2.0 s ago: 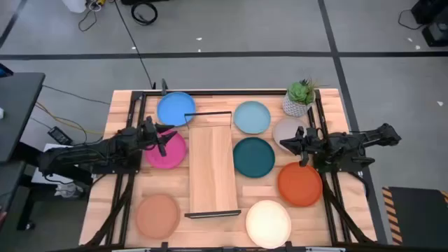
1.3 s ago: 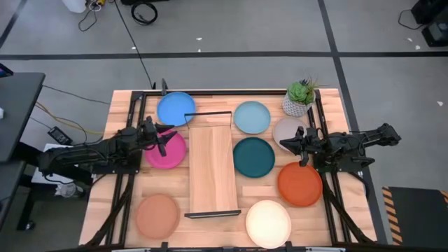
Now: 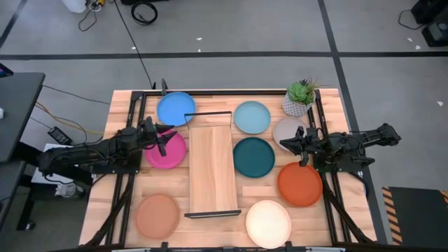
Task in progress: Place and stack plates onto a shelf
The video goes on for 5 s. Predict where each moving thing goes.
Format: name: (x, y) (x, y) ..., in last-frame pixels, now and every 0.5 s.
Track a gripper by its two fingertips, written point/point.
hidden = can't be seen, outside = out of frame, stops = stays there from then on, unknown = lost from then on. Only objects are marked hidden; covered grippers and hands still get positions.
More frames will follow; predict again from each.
robot's left gripper: (175, 127)/(177, 131) (174, 125)/(176, 129) (173, 121)/(173, 121) (164, 110)/(163, 109) (156, 104)/(153, 104) (156, 106)/(155, 108) (157, 100)/(157, 103) (160, 99)/(160, 103) stops
robot's right gripper: (280, 141)/(280, 141) (280, 141)/(280, 141) (281, 136)/(281, 135) (293, 119)/(292, 119) (296, 112)/(296, 112) (299, 102)/(299, 102) (276, 116)/(276, 116) (259, 131)/(259, 131) (264, 140)/(266, 137) (263, 144)/(266, 140) (264, 146)/(264, 146)

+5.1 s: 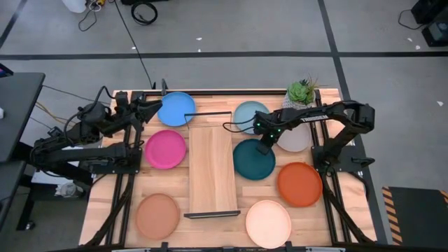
dark teal plate: (254, 159) (256, 155) (235, 144) (217, 144) (207, 142) (209, 143) (210, 143) (212, 143) stops
robot's left gripper: (163, 101)/(163, 104) (155, 92)/(156, 96) (150, 84)/(152, 87) (150, 84)/(152, 87) (151, 85)/(153, 88) (152, 86)/(154, 89) (152, 86)/(154, 90) (153, 87)/(155, 90) (153, 87)/(156, 91) (156, 90)/(158, 94) (166, 137)/(168, 140)
robot's right gripper: (265, 145)/(265, 145) (270, 143)/(270, 143) (250, 138)/(250, 138) (235, 141)/(235, 141) (226, 141)/(226, 141) (228, 140)/(228, 140) (227, 141)/(230, 141) (231, 140)/(234, 139) (241, 133)/(244, 132) (261, 137)/(264, 135) (270, 145)/(273, 143)

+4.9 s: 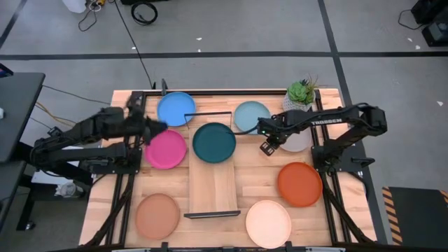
magenta plate: (165, 149) (165, 149) (166, 149) (166, 149) (167, 147) (169, 145) (163, 156) (163, 164) (168, 158) (180, 150) (194, 146)
robot's left gripper: (167, 126)/(169, 129) (167, 148)/(170, 151) (175, 156)/(177, 160) (175, 159)/(176, 164) (176, 162)/(177, 167) (178, 163)/(178, 163) (175, 169)/(175, 170) (175, 167)/(176, 167) (180, 155)/(180, 155) (181, 141)/(181, 141) (192, 132)/(193, 132)
robot's right gripper: (272, 144)/(274, 142) (268, 146)/(270, 144) (274, 129)/(275, 126) (287, 126)/(289, 125) (296, 122)/(298, 121) stops

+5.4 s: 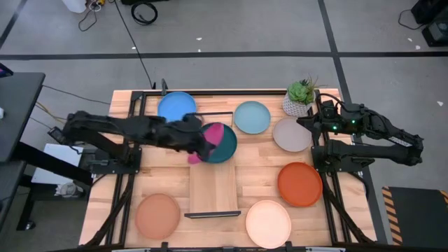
magenta plate: (206, 143) (222, 140) (221, 139) (218, 137) (215, 137) stops
robot's left gripper: (216, 147)/(216, 147) (235, 147)/(235, 147) (232, 152)/(232, 153) (227, 155)/(228, 155) (225, 152)/(225, 153) (225, 152)/(226, 154) (231, 150)/(234, 155) (244, 138)/(248, 143) (249, 137)/(251, 143) (216, 139)/(218, 146) (203, 137)/(205, 142)
robot's right gripper: (296, 121)/(297, 119) (296, 121)/(297, 119) (296, 121)/(297, 119) (296, 121)/(297, 119) (296, 121)/(297, 119) (296, 121)/(297, 119) (296, 121)/(297, 119) (296, 121)/(297, 119) (296, 120)/(297, 119) (297, 108)/(297, 107) (281, 125)/(282, 123)

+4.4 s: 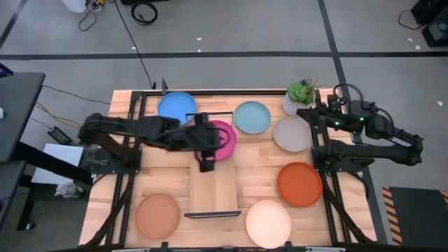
grey plate: (292, 134) (292, 134) (292, 134) (292, 134) (292, 134) (289, 134) (273, 145) (257, 157) (243, 168) (225, 174) (218, 177)
robot's left gripper: (222, 139)/(223, 146) (206, 137)/(208, 143) (191, 142)/(194, 147) (187, 137)/(189, 142) (186, 134)/(188, 139) (185, 133)/(188, 138) (188, 135)/(190, 140) (203, 148)/(206, 155) (216, 152)/(218, 165) (206, 140)/(207, 151) (188, 115)/(191, 123)
robot's right gripper: (296, 111)/(296, 110) (286, 118)/(286, 117) (274, 137)/(276, 135) (278, 146)/(281, 141) (278, 148)/(280, 144) (279, 149)/(279, 149) (274, 151)/(274, 151) (263, 170)/(263, 170) (259, 182)/(259, 182) (240, 192)/(240, 192) (229, 199)/(229, 199)

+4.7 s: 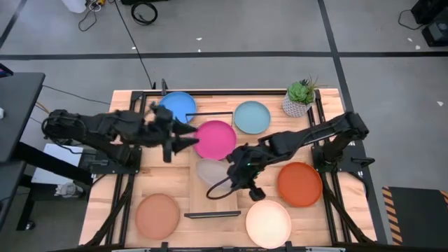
grey plate: (216, 175) (218, 178) (221, 182) (222, 184) (223, 184) (212, 185) stops
cream plate: (268, 224) (268, 224) (268, 224) (268, 224) (268, 224) (268, 224) (268, 224) (268, 224) (268, 224) (271, 224) (277, 222)
robot's left gripper: (198, 129)/(199, 139) (189, 115)/(191, 123) (189, 115)/(192, 123) (189, 116)/(192, 124) stops
robot's right gripper: (232, 192)/(232, 192) (228, 198)/(227, 198) (230, 201)/(228, 199) (244, 184)/(243, 182) (252, 182)/(252, 179) (236, 184)/(236, 181) (262, 193)/(261, 190) (272, 206)/(270, 201) (270, 206)/(268, 198) (271, 203)/(270, 200) (272, 202)/(272, 202)

